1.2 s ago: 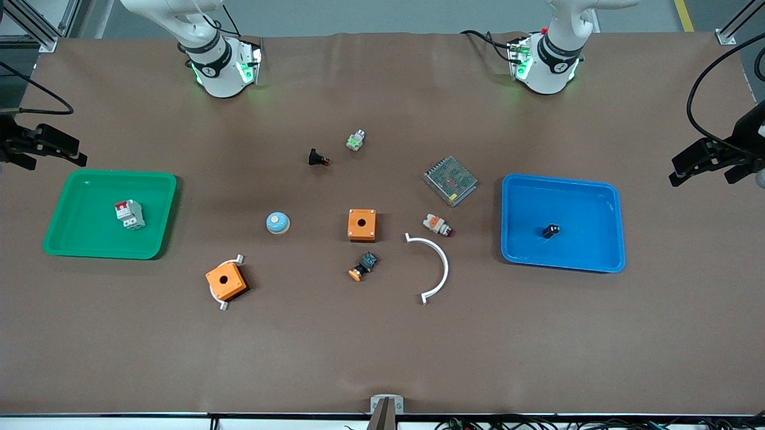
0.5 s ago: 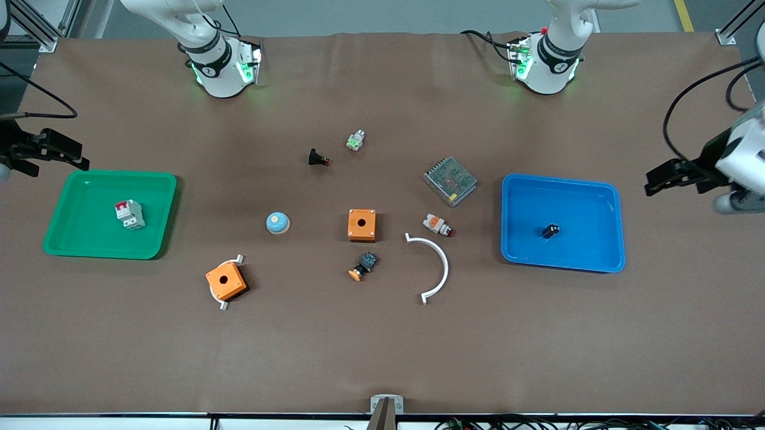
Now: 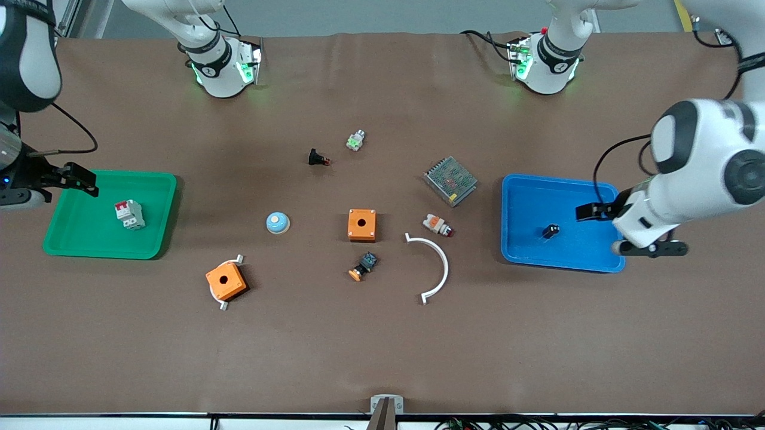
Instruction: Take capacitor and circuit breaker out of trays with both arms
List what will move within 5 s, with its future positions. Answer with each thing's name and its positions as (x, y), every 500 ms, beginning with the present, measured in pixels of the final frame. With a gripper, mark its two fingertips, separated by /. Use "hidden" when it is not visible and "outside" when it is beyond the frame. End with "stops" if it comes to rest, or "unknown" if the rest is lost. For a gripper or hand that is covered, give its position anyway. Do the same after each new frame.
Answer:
white and red circuit breaker: (129, 214) (129, 214) (129, 214) (130, 214) (132, 217) (122, 222) (159, 226) (237, 228) (302, 230) (310, 235) (312, 234)
small black capacitor: (551, 231) (551, 231) (551, 231) (551, 231) (551, 231) (552, 234) (553, 238) (555, 242) (546, 249) (498, 266) (434, 276)
robot's left gripper: (580, 218)/(618, 218) (544, 229)/(577, 230) (537, 225)/(566, 226) (542, 224)/(560, 224) (546, 225)/(555, 225) (545, 226)/(559, 226) (542, 231)/(564, 232) (546, 234)/(561, 235) (550, 251)/(561, 250) (493, 267)/(504, 263) (426, 277)/(436, 270)
robot's right gripper: (51, 198)/(95, 193) (74, 208)/(110, 200) (95, 217)/(128, 207) (109, 220)/(138, 209) (119, 217)/(135, 211) (114, 220)/(127, 214) (138, 229)/(153, 225) (256, 217)/(271, 219) (296, 224)/(309, 227) (305, 229)/(318, 233) (299, 225)/(324, 231)

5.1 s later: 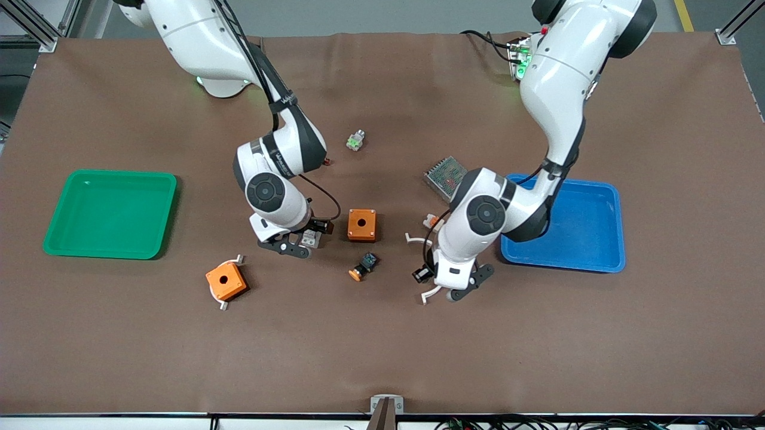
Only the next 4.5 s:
small black capacitor: (424, 277) (406, 271) stops
robot's left gripper: (420, 278)/(430, 271) (402, 273)/(412, 267) (399, 278)/(416, 266) (449, 294)/(476, 272) (571, 266)/(610, 254) (633, 228)/(680, 225) (647, 211)/(696, 211) (642, 178)/(691, 178) (645, 171)/(695, 170) (651, 167)/(702, 166)
robot's right gripper: (296, 223)/(324, 230) (247, 209)/(282, 220) (168, 185)/(209, 194) (81, 184)/(125, 185) (33, 179)/(78, 175) (24, 161)/(71, 157) (28, 145)/(74, 140) stops

